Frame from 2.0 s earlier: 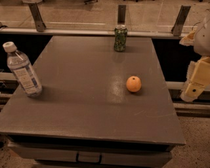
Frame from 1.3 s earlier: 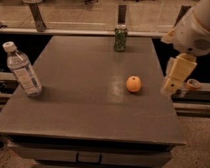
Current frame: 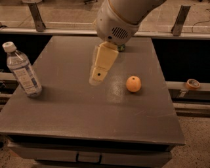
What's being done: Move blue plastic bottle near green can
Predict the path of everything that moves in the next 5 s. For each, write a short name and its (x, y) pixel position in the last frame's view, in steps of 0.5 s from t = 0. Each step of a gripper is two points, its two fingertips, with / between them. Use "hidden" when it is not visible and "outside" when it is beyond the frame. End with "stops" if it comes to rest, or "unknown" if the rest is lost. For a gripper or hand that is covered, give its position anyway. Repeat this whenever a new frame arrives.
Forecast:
clear plastic bottle with blue label: (24, 71) (24, 71) (24, 71) (24, 71) (24, 71) (24, 71) (36, 68) (63, 54) (69, 50) (83, 39) (111, 18)
robot gripper: (94, 83)/(94, 24) (72, 87)/(74, 32) (48, 89)/(53, 38) (25, 89)/(37, 42) (5, 88)/(23, 45) (5, 85)/(18, 53) (21, 74)/(31, 58) (51, 59)/(61, 43) (57, 55)/(66, 39) (71, 45)/(80, 29) (100, 23)/(108, 7)

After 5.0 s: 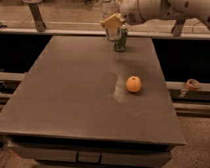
clear plastic bottle with blue label: (111, 18) (113, 10) (124, 4) (138, 0) (143, 7) (143, 16) (141, 23) (140, 28) (138, 33) (136, 34) (136, 34)
robot gripper: (100, 23)/(108, 7) (102, 15)/(110, 2) (112, 7)/(120, 0) (126, 1)/(133, 0) (132, 8)/(139, 2) (133, 17)/(140, 6) (131, 24)/(137, 12) (130, 29)/(137, 17) (128, 32)/(135, 22) (124, 35)/(132, 23) (122, 37)/(131, 22)

